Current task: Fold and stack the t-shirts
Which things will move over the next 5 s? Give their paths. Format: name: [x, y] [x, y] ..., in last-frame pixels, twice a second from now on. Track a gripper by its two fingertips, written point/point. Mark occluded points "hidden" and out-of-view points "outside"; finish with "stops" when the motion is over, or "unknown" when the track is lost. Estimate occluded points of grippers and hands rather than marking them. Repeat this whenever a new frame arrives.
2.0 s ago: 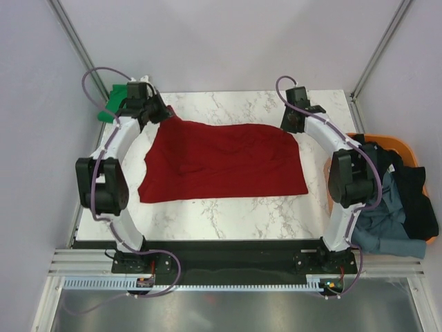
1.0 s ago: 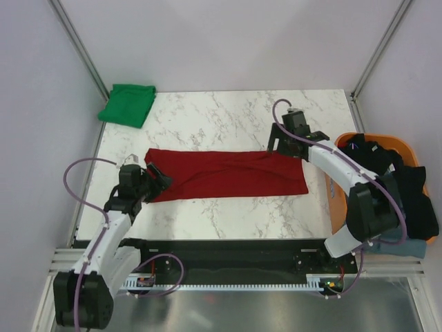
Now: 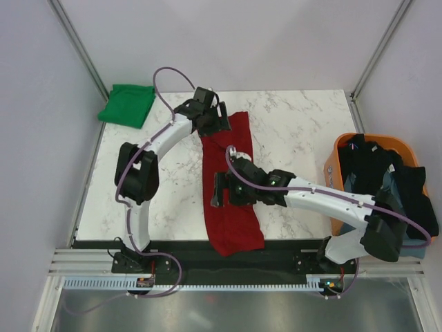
red t-shirt: [230, 183] [229, 183] [229, 182] [230, 155] [230, 155] [230, 155] [230, 155] [230, 155] [230, 157] [228, 160] [227, 152]
robot's left gripper: [212, 133]/[230, 128] [166, 159]/[187, 157] [159, 185]/[179, 185] [158, 185]/[179, 183] [161, 185]/[182, 182] [175, 207]/[193, 201] [190, 213]/[205, 208] [203, 212]/[211, 210] [205, 212]/[205, 212] [200, 214]/[200, 214] [198, 171]/[198, 171]
robot's right gripper: [213, 202]/[235, 201] [214, 161]/[236, 160] [207, 141]/[225, 142] [217, 106]/[231, 113] [217, 98]/[233, 101] [252, 190]/[270, 192] [246, 213]/[263, 215] [250, 213]/[254, 214] [256, 215]/[256, 215] [250, 220]/[250, 220] [256, 174]/[256, 174]

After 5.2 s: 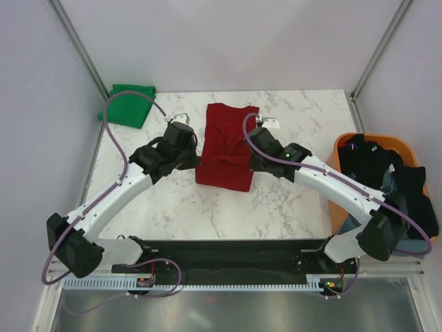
red t-shirt: [227, 147] [227, 147] [228, 146] [228, 146] [228, 146] [228, 149] [228, 154] [229, 159] [230, 180] [232, 176] [231, 175]
robot's left gripper: [197, 160]/[197, 160] [203, 145]/[203, 145] [191, 134]/[209, 127] [180, 175]/[199, 168] [187, 185]/[203, 179] [196, 183]/[206, 180] [201, 180]/[202, 179] [203, 194]/[203, 194] [201, 219]/[201, 219] [202, 193]/[202, 193] [202, 169]/[202, 169]
robot's right gripper: [256, 162]/[256, 162] [255, 151]/[255, 151] [246, 126]/[263, 126] [245, 182]/[262, 184] [239, 188]/[254, 191] [241, 183]/[248, 184] [243, 183]/[243, 183] [251, 196]/[251, 196] [257, 219]/[257, 219] [260, 193]/[260, 193] [262, 174]/[262, 174]

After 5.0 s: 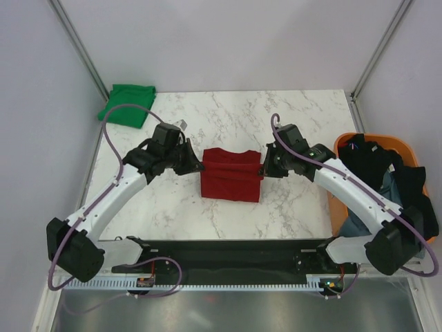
red t-shirt: [231, 175] [231, 167] [229, 160] [229, 162] [233, 168] [240, 175] [240, 175] [229, 167] [198, 148] [159, 125] [140, 116]
robot's left gripper: [202, 168]/[202, 168] [209, 136]/[213, 134] [194, 140]/[212, 131] [208, 174]/[226, 169] [203, 187]/[220, 183] [196, 171]/[214, 167] [205, 170]/[219, 165] [212, 161]/[212, 161] [171, 122]/[171, 122] [138, 110]/[138, 110] [117, 96]/[117, 96]
robot's right gripper: [261, 174]/[261, 174] [255, 142]/[267, 145] [246, 142]/[262, 145] [233, 177]/[244, 181] [241, 184]/[254, 187] [249, 192]/[268, 192] [255, 208]/[273, 206] [260, 219]/[278, 219] [259, 219]/[275, 218] [255, 218]/[270, 216] [252, 223]/[267, 220]

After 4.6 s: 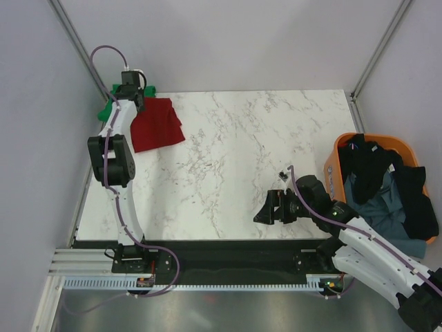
red t-shirt: [156, 124] [136, 114] [126, 109] [127, 108] [129, 109] [132, 109] [132, 109] [132, 109] [133, 117] [133, 126] [133, 126]
folded green t-shirt: [128, 105] hidden hidden [128, 105] [128, 105] [128, 105] [128, 105] [128, 105] [128, 112] [128, 119] [128, 119]
robot's left gripper: [134, 109]/[134, 109] [115, 91]/[115, 91] [114, 83]/[114, 83] [112, 82]/[112, 82] [95, 96]/[114, 89] [94, 106]/[113, 95] [108, 134]/[121, 121] [121, 125]/[122, 124] [126, 137]/[126, 137] [133, 150]/[138, 138] [145, 126]/[156, 116]
robot's right gripper: [254, 219]/[270, 217] [251, 222]/[266, 220] [250, 223]/[265, 221] [247, 223]/[262, 221] [244, 220]/[259, 220] [254, 221]/[270, 219] [254, 222]/[271, 222] [252, 221]/[270, 220] [253, 220]/[270, 219] [256, 223]/[273, 221] [255, 224]/[272, 223]

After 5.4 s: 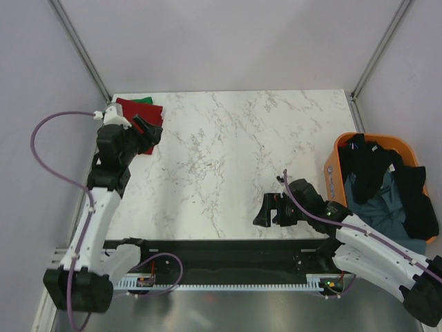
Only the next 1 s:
robot's left gripper: [147, 135]/[161, 128] [141, 174]/[156, 169] [147, 180]/[167, 176]
robot's right gripper: [254, 222]/[272, 221] [254, 212]/[273, 212] [261, 211]/[280, 213]

